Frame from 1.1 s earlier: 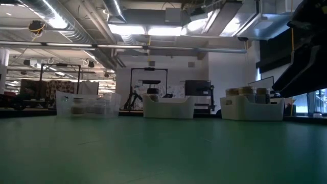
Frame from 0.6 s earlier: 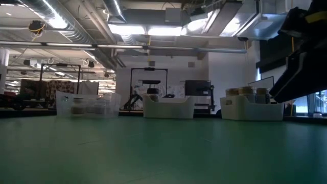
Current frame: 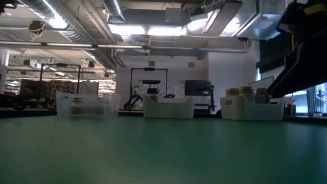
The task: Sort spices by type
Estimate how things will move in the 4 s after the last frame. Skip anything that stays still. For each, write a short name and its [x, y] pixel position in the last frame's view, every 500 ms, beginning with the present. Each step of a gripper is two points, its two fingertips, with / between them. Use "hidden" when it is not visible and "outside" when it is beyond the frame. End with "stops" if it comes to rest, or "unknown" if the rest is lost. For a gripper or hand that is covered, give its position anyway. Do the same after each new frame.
robot's left gripper: outside [57, 31]/[48, 19] [110, 34]/[110, 34] [99, 49]/[99, 49] [86, 41]/[86, 41] [83, 43]/[82, 42] stops
robot's right gripper: [272, 95]/[269, 93] [243, 89]/[241, 87] [232, 76]/[232, 76] [249, 66]/[249, 67] [258, 52]/[258, 53] stops

